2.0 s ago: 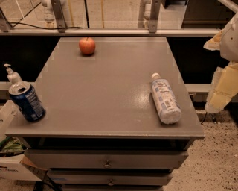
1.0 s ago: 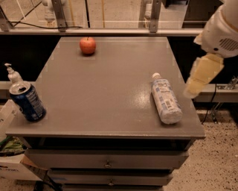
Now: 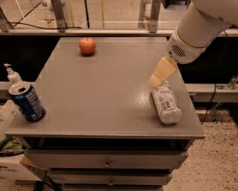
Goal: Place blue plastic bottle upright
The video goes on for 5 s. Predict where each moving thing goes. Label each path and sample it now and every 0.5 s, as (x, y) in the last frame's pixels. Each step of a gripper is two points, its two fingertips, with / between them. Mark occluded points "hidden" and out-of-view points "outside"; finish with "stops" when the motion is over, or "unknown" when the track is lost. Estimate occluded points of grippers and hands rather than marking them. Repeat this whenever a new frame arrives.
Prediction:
clear plastic bottle with blue and white label: (165, 99) (165, 99) (165, 99) (165, 99) (165, 99) (165, 99) (165, 99) (165, 100) (157, 102) (155, 87) (156, 74)
robot gripper with yellow fingers: (151, 88)/(181, 47) (138, 87)/(182, 54) (131, 87)/(182, 62) (127, 87)/(181, 65) (127, 87)/(181, 67) (128, 87)/(181, 71) (127, 90)/(180, 74) (132, 95)/(173, 82) (140, 98)/(164, 89) (139, 82)/(163, 74) (138, 68)/(165, 61)

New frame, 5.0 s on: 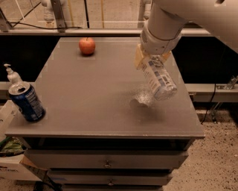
clear plastic bottle with blue and white label: (156, 74) (155, 78) (151, 77) (148, 65) (146, 60) (146, 59) (148, 57) (153, 56) (143, 53) (139, 54) (140, 55)
robot gripper with yellow fingers: (138, 68)/(165, 61) (137, 71)/(163, 66) (135, 66)/(155, 66) (135, 53)/(153, 55) (134, 47)/(151, 50) (134, 46)/(150, 47) (137, 45)/(150, 43) (142, 46)/(155, 41) (131, 47)/(145, 37) (126, 51)/(141, 38) (128, 53)/(142, 40)

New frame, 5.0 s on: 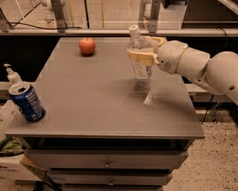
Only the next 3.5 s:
clear plastic bottle with blue and white label: (140, 55) (141, 56) (143, 57) (144, 58) (146, 57) (148, 56) stops
robot gripper with yellow fingers: (128, 53)/(142, 40) (130, 53)/(144, 41) (132, 53)/(145, 42) (134, 53)/(147, 42) (136, 52)/(149, 42) (136, 55)/(156, 43) (134, 64)/(169, 44) (135, 65)/(171, 45)

